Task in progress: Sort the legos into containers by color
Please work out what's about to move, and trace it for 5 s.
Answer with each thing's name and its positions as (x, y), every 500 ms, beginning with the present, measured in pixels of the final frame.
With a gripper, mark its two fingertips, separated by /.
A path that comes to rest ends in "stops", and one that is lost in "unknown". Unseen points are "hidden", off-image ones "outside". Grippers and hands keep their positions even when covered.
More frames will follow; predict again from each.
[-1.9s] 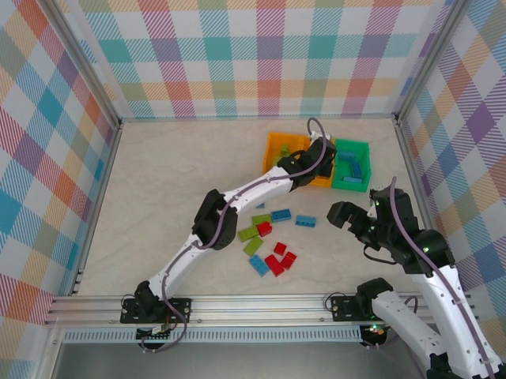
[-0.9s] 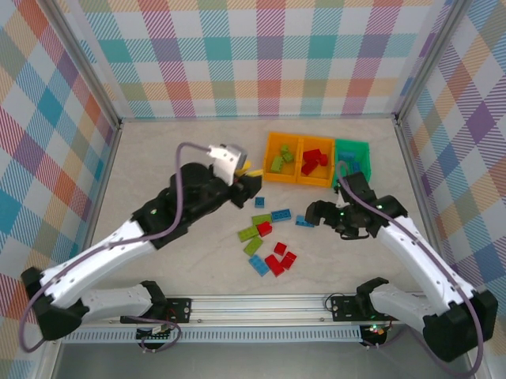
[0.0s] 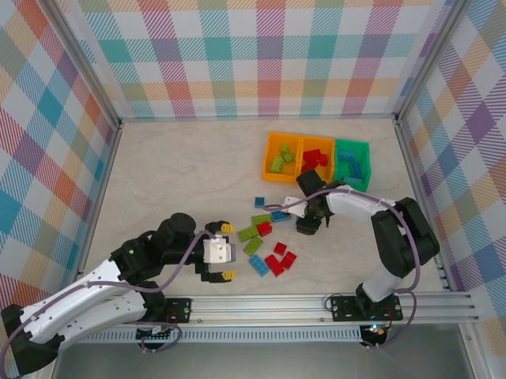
long blue lego brick: (306, 221) hidden hidden hidden hidden hidden (341, 163) stops
robot's left gripper: (235, 234)/(236, 269) (238, 246)/(233, 280) (238, 230)/(239, 264) (227, 209)/(240, 241) (224, 192)/(252, 197) (230, 212)/(253, 208) (245, 215)/(265, 213) (259, 223)/(275, 230) (263, 227)/(270, 231) (309, 165)/(317, 169) (316, 146)/(330, 151)
robot's right gripper: (303, 228)/(306, 216) (308, 210)/(310, 205) (353, 151)/(358, 150) (348, 153)/(357, 156) (330, 173)/(340, 178) (293, 227)/(306, 230) (288, 233)/(305, 236) (291, 231)/(309, 233) (294, 231)/(312, 234) (316, 222)/(334, 228) (316, 225)/(335, 231)

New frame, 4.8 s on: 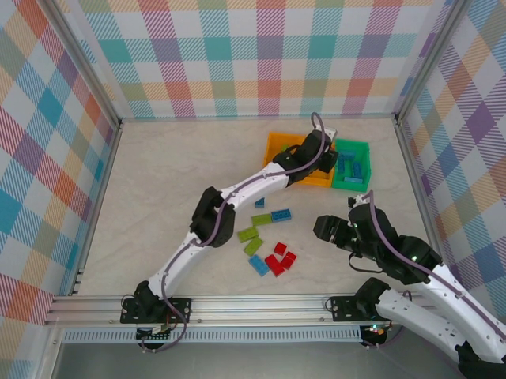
long green lego brick: (248, 234) (248, 234) (248, 234) (248, 234) (246, 235) (242, 235) (240, 235) hidden (282, 165) stops
robot's left gripper: (322, 149)/(332, 153) (303, 153)/(318, 158) (248, 189)/(264, 201) (244, 223)/(259, 237) (244, 223)/(257, 232) (236, 225)/(248, 232) (240, 227)/(246, 230) (279, 159)/(285, 161) (282, 143)/(294, 145) (250, 145)/(265, 150) (221, 216)/(228, 246)
robot's right gripper: (316, 223)/(334, 230) (314, 223)/(337, 229) (292, 216)/(318, 221) (292, 218)/(318, 223) (293, 219)/(318, 225) (293, 219)/(318, 225) (290, 221)/(315, 227) (292, 219)/(318, 226) (297, 218)/(322, 227) (291, 215)/(317, 225) (272, 204)/(292, 219)

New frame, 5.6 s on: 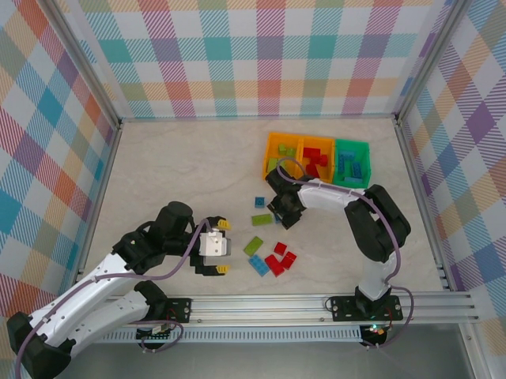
long blue lego brick: (284, 216) (288, 218) hidden (347, 167) stops
robot's left gripper: (230, 231)/(229, 264) (232, 228)/(231, 263) (231, 224)/(233, 258) (225, 212)/(235, 244) (228, 188)/(254, 193) (244, 214)/(270, 210) (249, 218)/(272, 215) (250, 218)/(266, 218) (250, 206)/(265, 207) (268, 147)/(286, 146) (265, 141)/(288, 141)
robot's right gripper: (275, 213)/(283, 223) (292, 210)/(298, 216) (349, 169)/(356, 174) (342, 158)/(358, 168) (304, 194)/(320, 199) (299, 226)/(319, 233) (300, 226)/(322, 233) stops

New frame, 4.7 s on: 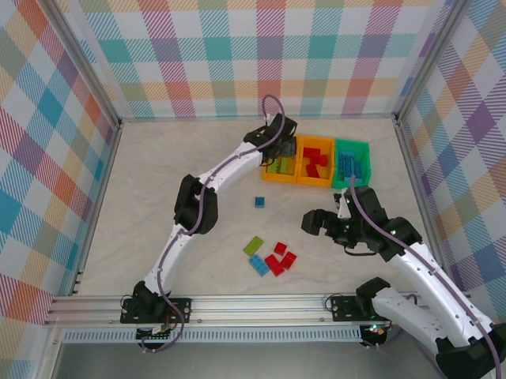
small red lego brick: (289, 260) (289, 260) (289, 260) (289, 262) (296, 239) (309, 201) (321, 163) (321, 168) (322, 174) stops
robot's left gripper: (267, 145)/(289, 145) (248, 146)/(272, 149) (226, 213)/(232, 248) (237, 236)/(230, 270) (239, 236)/(232, 270) (243, 220)/(244, 253) (236, 202)/(248, 229) (236, 202)/(250, 227) (242, 226)/(239, 259) (242, 231)/(236, 264) (243, 228)/(239, 260)
robot's right gripper: (304, 224)/(327, 233) (295, 231)/(320, 237) (277, 252)/(300, 257) (281, 255)/(297, 260) (288, 261)/(297, 264) (317, 186)/(325, 189) (308, 152)/(321, 155) (300, 182)/(317, 186) (279, 240)/(301, 243) (278, 239)/(287, 242) (298, 209)/(305, 212)

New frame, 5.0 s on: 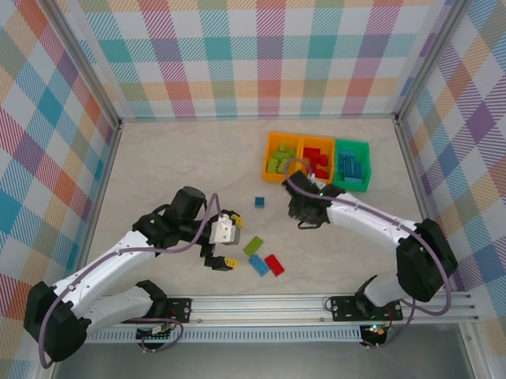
small blue lego brick: (259, 202) (259, 202) (259, 202) (259, 202) hidden hidden hidden hidden hidden (340, 175) (340, 175)
robot's left gripper: (243, 228)/(239, 261) (229, 187)/(248, 209) (226, 191)/(252, 191) (231, 201)/(257, 197) (252, 199)/(271, 198) (257, 202)/(266, 202) (305, 182)/(312, 184) (344, 162)/(351, 165) (338, 155)/(354, 164) (274, 160)/(290, 182) (223, 224)/(226, 260)
robot's right gripper: (297, 210)/(305, 213) (314, 156)/(321, 158) (310, 147)/(326, 152) (297, 211)/(316, 214) (293, 227)/(312, 229) (300, 223)/(320, 227) (328, 214)/(349, 224) (339, 217)/(360, 229) (338, 219)/(360, 230) (309, 225)/(331, 228) (272, 272)/(290, 263)

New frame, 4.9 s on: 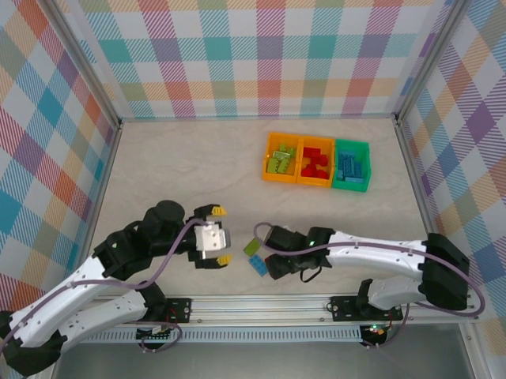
long green lego brick: (253, 246) (253, 246) (253, 246) (253, 246) (253, 246) (253, 246) (253, 246) (251, 246) hidden (277, 159) (279, 158)
robot's left gripper: (227, 216)/(231, 253) (223, 234)/(223, 269) (229, 230)/(230, 266) (234, 198)/(250, 227) (210, 194)/(238, 198) (236, 214)/(261, 224) (249, 234)/(265, 244) (249, 238)/(258, 243) (264, 182)/(272, 184) (276, 140)/(290, 142) (256, 140)/(273, 144)
robot's right gripper: (274, 267)/(293, 258) (270, 272)/(284, 264) (279, 256)/(286, 253) (310, 185)/(318, 186) (307, 152)/(323, 155) (297, 171)/(317, 175) (301, 198)/(323, 206) (302, 199)/(324, 207) (298, 218)/(316, 225) (296, 222)/(315, 227) (287, 233)/(309, 234)

